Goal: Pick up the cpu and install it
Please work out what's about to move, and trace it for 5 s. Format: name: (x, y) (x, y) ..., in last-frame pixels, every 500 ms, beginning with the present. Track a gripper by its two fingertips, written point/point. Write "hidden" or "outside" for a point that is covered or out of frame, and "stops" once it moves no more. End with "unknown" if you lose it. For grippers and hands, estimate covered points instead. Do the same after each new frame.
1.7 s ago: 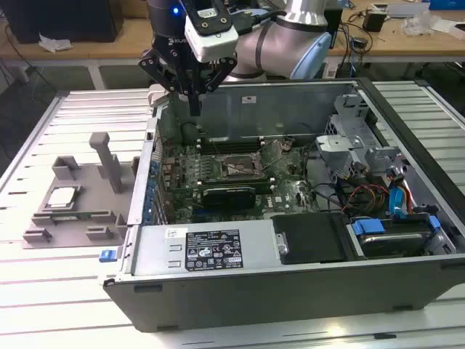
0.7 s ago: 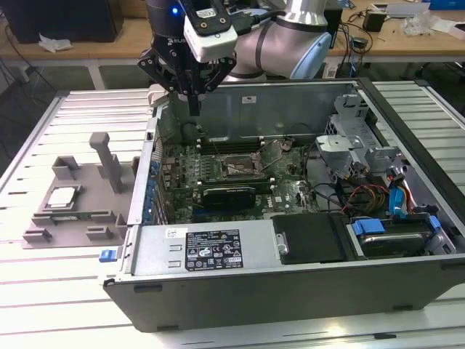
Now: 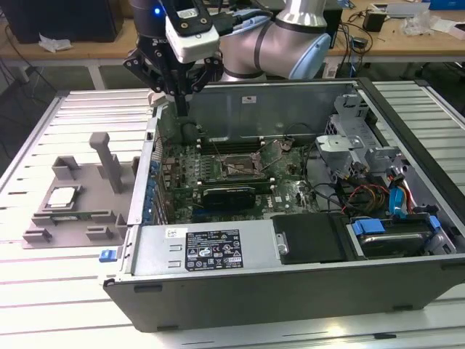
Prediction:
gripper: (186, 113)/(186, 113) (175, 114)/(174, 114) (168, 114)/(168, 114) (158, 114)/(157, 114) (145, 113)/(145, 113) (137, 112)/(136, 112) (130, 111)/(130, 111) (126, 110)/(126, 110) (120, 109)/(120, 109) (111, 108)/(111, 108) (104, 109)/(104, 109)

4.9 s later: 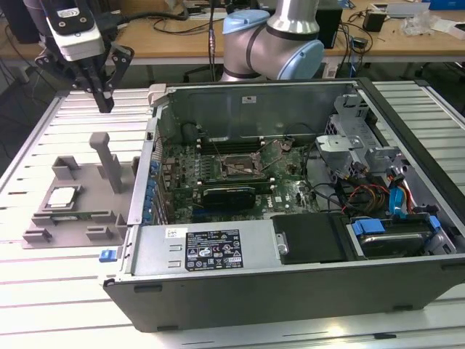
gripper: (106, 109)/(106, 109) (91, 111)/(91, 111) (83, 112)/(83, 112) (74, 114)/(73, 114) (66, 116)/(65, 116) (60, 121)/(60, 121) (57, 126)/(56, 126) (54, 131)/(54, 131) (52, 139)/(51, 139) stops

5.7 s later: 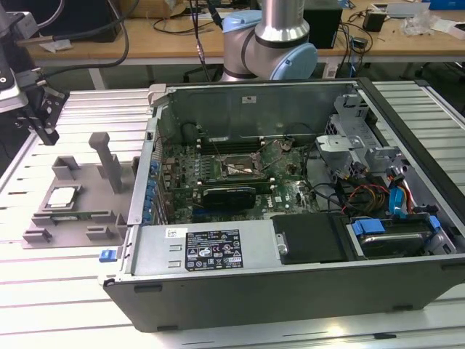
gripper: (51, 140)/(51, 140) (51, 140)/(51, 140) (52, 143)/(52, 143) (52, 147)/(52, 147) (53, 150)/(53, 150) (53, 153)/(53, 153) (54, 155)/(53, 155) (54, 156)/(54, 156) (54, 158)/(53, 158) (52, 163)/(52, 163) (52, 166)/(52, 166)

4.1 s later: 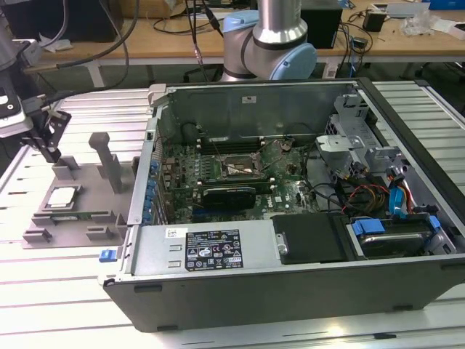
gripper: (54, 158)/(53, 158) (52, 164)/(52, 164) (52, 167)/(52, 167) (54, 171)/(54, 171) (57, 176)/(57, 176) (57, 180)/(57, 180) (57, 184)/(57, 184) (58, 188)/(58, 188) (58, 189)/(58, 189) (61, 189)/(56, 189) (69, 189)/(47, 189)

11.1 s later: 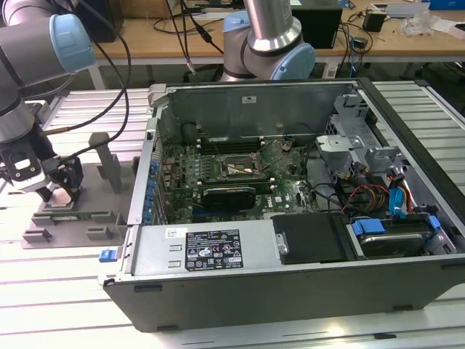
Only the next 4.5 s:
silver square CPU: (61, 196) (61, 196) (60, 195) (59, 193) (55, 189) (53, 186) (51, 184) (48, 180) (45, 176) (43, 172)
gripper: (75, 196)/(48, 197) (73, 196)/(50, 197) (72, 195)/(50, 196) (70, 191)/(47, 192) (68, 188)/(45, 189) (66, 186)/(43, 187) (64, 182)/(40, 183) (62, 179)/(38, 179) (60, 174)/(35, 175) (56, 168)/(30, 169)

